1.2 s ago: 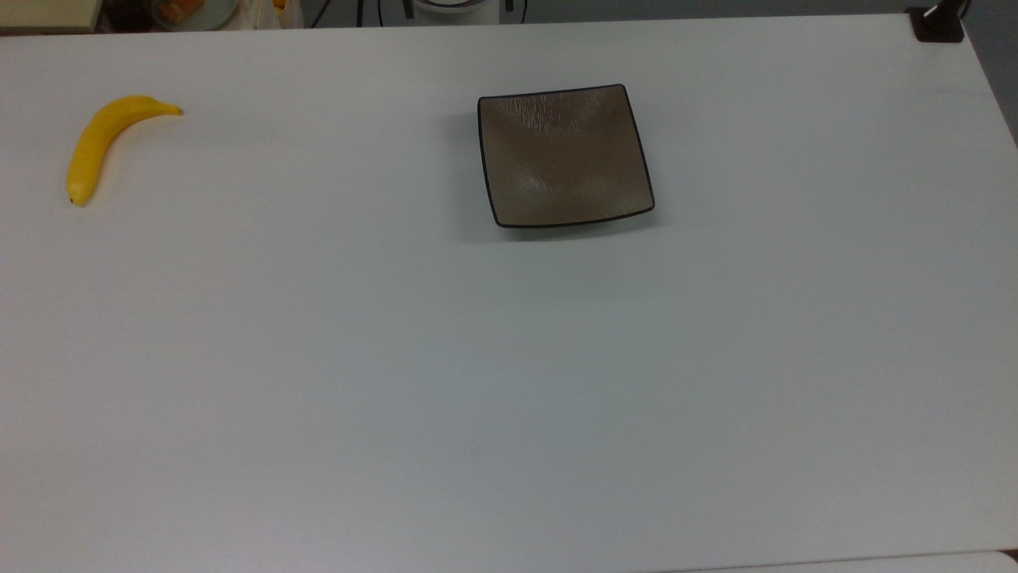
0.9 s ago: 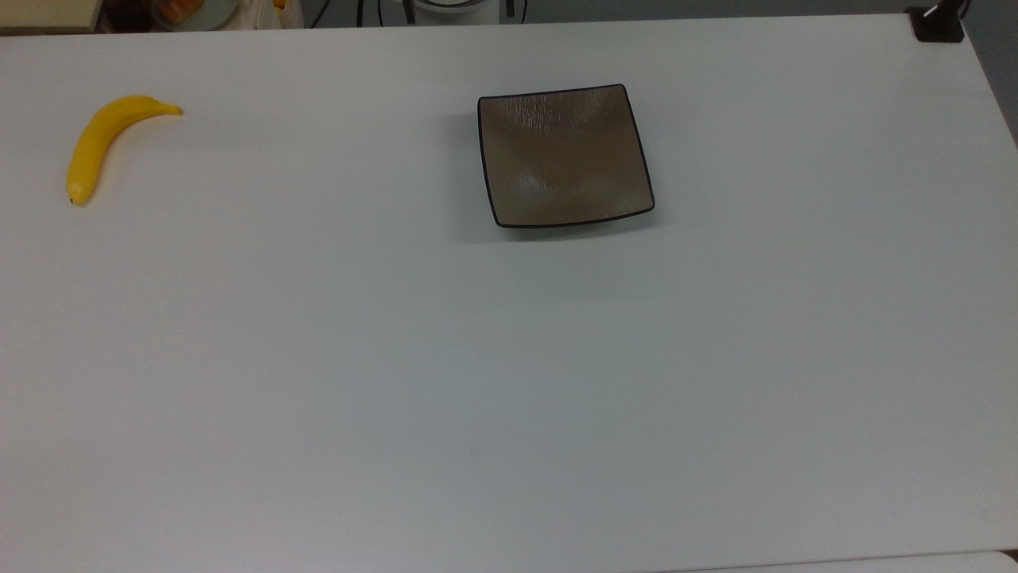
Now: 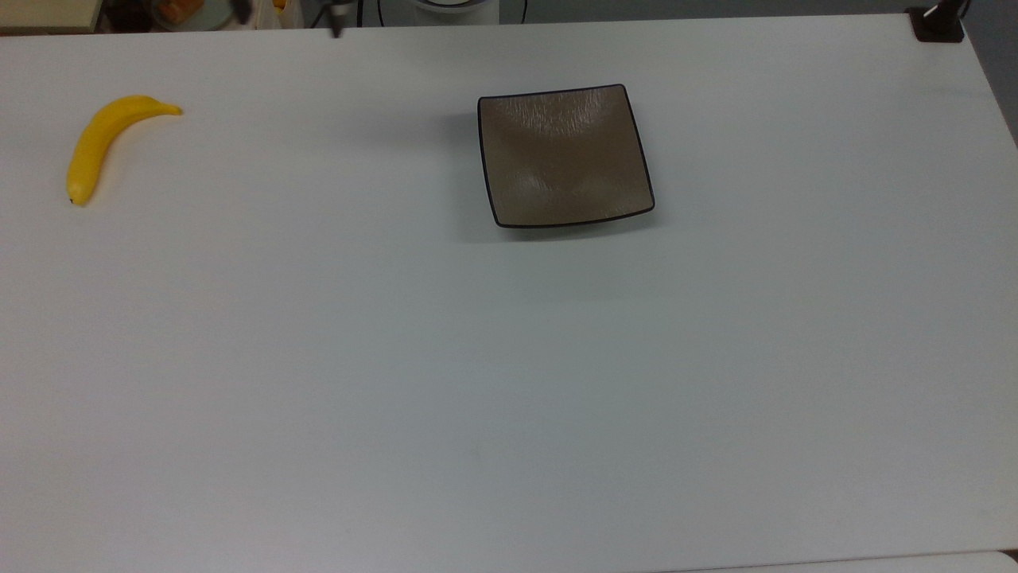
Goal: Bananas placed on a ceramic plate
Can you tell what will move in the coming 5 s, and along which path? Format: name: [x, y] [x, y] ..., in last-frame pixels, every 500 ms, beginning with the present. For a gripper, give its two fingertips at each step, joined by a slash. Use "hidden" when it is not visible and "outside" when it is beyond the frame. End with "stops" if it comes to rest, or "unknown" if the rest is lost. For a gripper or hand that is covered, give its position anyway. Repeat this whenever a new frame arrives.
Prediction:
yellow banana: [107, 135] [107, 135] [107, 135] [107, 135] [107, 135] [107, 135] [106, 135] [104, 137] [109, 129] [134, 96] [227, 51]
black two-finger gripper: [243, 22]/[337, 37] [131, 38]/[213, 55] [50, 55]/[124, 73] [18, 81]/[85, 104] [25, 111]/[88, 136] [43, 134]/[104, 156] [60, 147]/[110, 165] [69, 150]/[105, 165] [76, 140]/[108, 155] [101, 112]/[135, 125] [191, 77]/[229, 86]

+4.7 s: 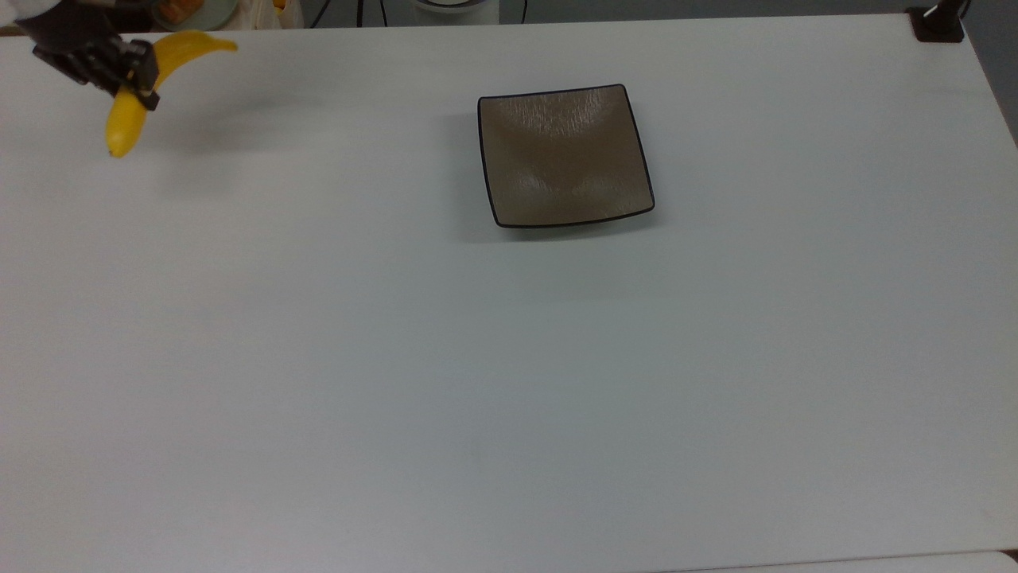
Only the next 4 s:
yellow banana: [151, 76] [287, 34] [408, 47] [488, 98] [537, 130] [550, 131] [552, 142] stops
black two-finger gripper: [118, 96]/[153, 108] [249, 65]/[289, 70] [373, 83]/[410, 82] [456, 133]/[490, 133] [507, 161]/[540, 161] [522, 163]/[553, 161] [506, 159]/[569, 153] [461, 86]/[545, 89] [430, 20]/[527, 24]

